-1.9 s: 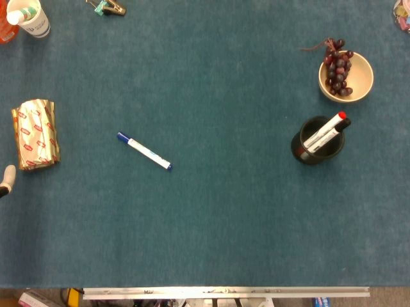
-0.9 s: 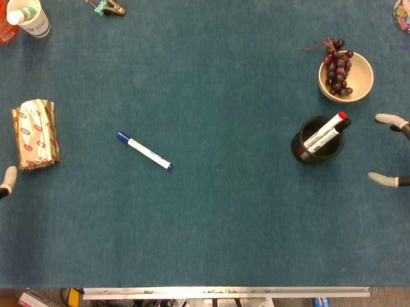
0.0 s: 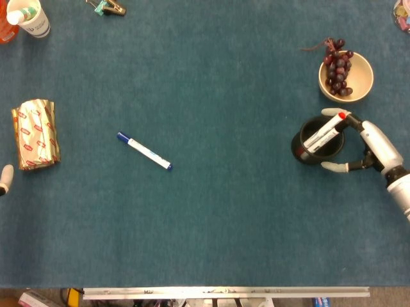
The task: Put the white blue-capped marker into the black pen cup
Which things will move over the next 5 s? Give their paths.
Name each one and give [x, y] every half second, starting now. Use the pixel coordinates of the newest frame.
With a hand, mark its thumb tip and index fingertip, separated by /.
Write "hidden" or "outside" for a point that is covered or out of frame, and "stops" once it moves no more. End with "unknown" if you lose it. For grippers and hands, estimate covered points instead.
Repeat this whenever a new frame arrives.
black pen cup: [318, 140] [311, 143] [307, 142] [313, 130] [338, 115] [377, 101] [387, 104] [391, 105] [397, 107] [403, 107] [407, 109]
white red-capped marker: [322, 132] [314, 135] [309, 134] [316, 122] [342, 108] [382, 100] [392, 104] [396, 105] [402, 106] [407, 107] [409, 109]
white black-capped marker: [327, 138] [319, 140] [315, 140] [322, 128] [348, 114] [388, 107] [398, 111] [402, 112] [407, 114] [409, 116] [409, 119]
left robot hand: [10, 166]/[0, 111] [4, 167]/[0, 111] [5, 167]/[2, 111] [16, 162]/[11, 107] [41, 156]/[45, 111] [83, 155]/[100, 130] [118, 149]/[134, 134] [131, 151]/[146, 138] [147, 160]/[160, 149] [154, 163]/[164, 154] [156, 165]/[164, 158]
right robot hand: [322, 164]/[322, 112] [307, 164]/[304, 116] [301, 164]/[298, 117] [306, 153]/[304, 105] [328, 139]/[330, 87] [366, 129]/[373, 70] [375, 130]/[384, 73] [379, 131]/[388, 74] [384, 132]/[394, 76] [391, 131]/[402, 76] [395, 133]/[407, 78]

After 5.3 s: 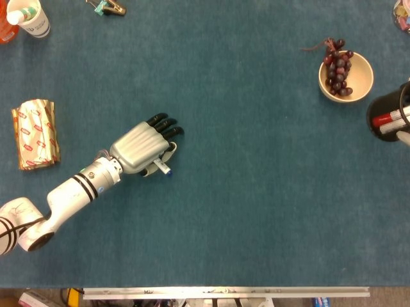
white blue-capped marker: [149, 153] [145, 136] [132, 114] [124, 98] [142, 98] [173, 108] [197, 117] [211, 123] [221, 130] [229, 137] [231, 145]
black pen cup: [409, 110] [389, 110] [329, 114] [277, 122] [242, 123] [220, 125] [208, 127] [202, 127] [211, 126] [223, 130] [228, 136]
white red-capped marker: [409, 111] [394, 109] [337, 109] [283, 114] [247, 114] [224, 116] [212, 117] [206, 116] [214, 112] [225, 116] [226, 124]
white black-capped marker: [409, 120] [398, 117] [342, 116] [287, 121] [252, 121] [228, 122] [216, 124] [212, 122] [221, 118] [231, 121] [233, 127]
left robot hand: [158, 166]/[163, 160] [157, 149]/[160, 143] [146, 125]/[147, 115] [135, 104]/[134, 92] [150, 102]/[147, 88] [179, 109]/[176, 95] [204, 118]/[200, 103] [214, 122]/[215, 94] [200, 124]/[211, 72] [183, 126]/[193, 67] [181, 139]/[192, 81]
right robot hand: [397, 134]/[409, 79] [377, 135]/[386, 80] [320, 140]/[322, 86] [270, 147]/[263, 97] [236, 147]/[230, 98] [214, 148]/[208, 99] [202, 149]/[198, 101] [197, 150]/[193, 100] [207, 149]/[202, 100] [219, 152]/[214, 105] [224, 157]/[217, 113]

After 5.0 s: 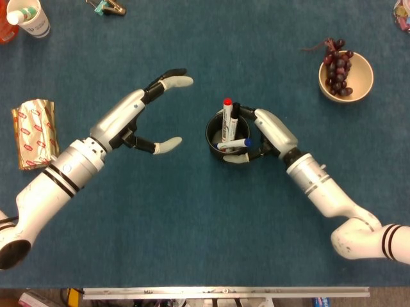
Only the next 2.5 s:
white blue-capped marker: [231, 145] [237, 148] [240, 148] stops
black pen cup: [228, 136] [232, 139] [234, 142] stops
white red-capped marker: [226, 124] [230, 130] [233, 132] stops
white black-capped marker: [233, 127] [237, 132] [240, 134] stops
left robot hand: [181, 139]/[192, 81] [182, 144]/[194, 86] [184, 147]/[197, 90] [183, 147]/[197, 90] [163, 147]/[177, 92] [110, 141]/[118, 89]
right robot hand: [224, 157]/[217, 113] [231, 162]/[222, 117] [237, 163]/[227, 116] [247, 162]/[234, 103] [290, 157]/[280, 91] [365, 136]/[355, 92]

